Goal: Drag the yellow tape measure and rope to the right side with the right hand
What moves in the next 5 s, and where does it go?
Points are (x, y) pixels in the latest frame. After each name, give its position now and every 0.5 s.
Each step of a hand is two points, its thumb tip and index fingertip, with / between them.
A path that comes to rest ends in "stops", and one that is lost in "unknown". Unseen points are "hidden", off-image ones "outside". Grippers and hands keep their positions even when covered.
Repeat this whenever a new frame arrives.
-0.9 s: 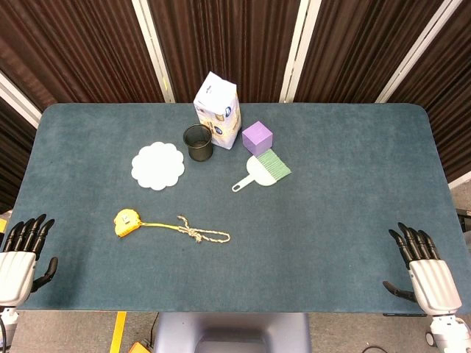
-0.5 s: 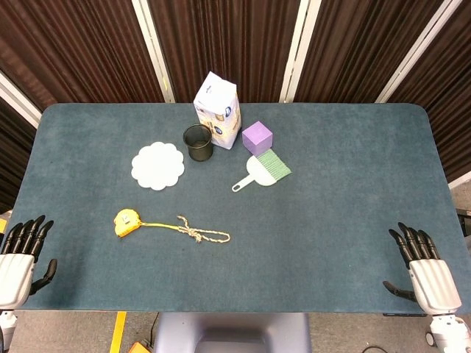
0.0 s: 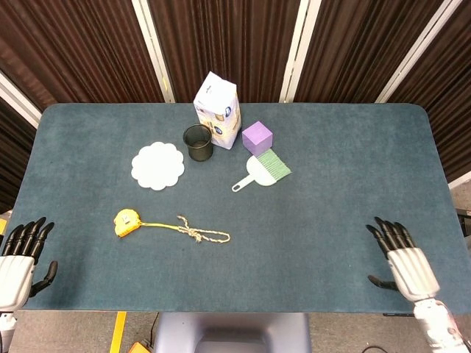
yellow tape measure: (129, 223) (129, 223) (129, 223) (129, 223) (129, 223) (129, 223) (131, 223) (140, 225) (165, 230) (207, 235) (266, 239)
knotted beige rope: (202, 233) (202, 233) (202, 233) (202, 233) (202, 233) (202, 234) (204, 236) (212, 238) (238, 236) (281, 238) (343, 237)
left robot hand: (54, 263)/(53, 224) (46, 264)/(43, 225) (41, 265)/(38, 225) (38, 263)/(32, 224) (35, 263)/(28, 223) (32, 264)/(26, 224) (31, 264)/(24, 223) (29, 263)/(21, 223) (27, 263)/(18, 223) (32, 263)/(24, 222) (34, 263)/(27, 223)
right robot hand: (369, 277)/(367, 226) (298, 263)/(285, 220) (244, 257)/(224, 224) (237, 253)/(224, 231) (232, 249)/(224, 236) (232, 248)/(226, 239) (233, 248)/(229, 243) (240, 249)/(237, 244) (268, 243)/(265, 238) (311, 242)/(309, 236) (373, 240)/(375, 234)

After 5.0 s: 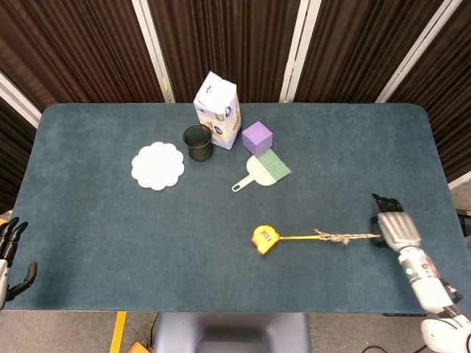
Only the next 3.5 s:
yellow tape measure: (266, 239) (301, 241) (315, 241) stops
knotted beige rope: (343, 237) (381, 236) (387, 240) (369, 248) (362, 270) (361, 275) stops
right robot hand: (373, 240)/(375, 234) (412, 239)/(415, 233) (402, 245)/(402, 223) (372, 254)/(368, 210) (398, 255)/(406, 208) (415, 257)/(433, 209) (420, 265)/(441, 217) (418, 275)/(435, 225)

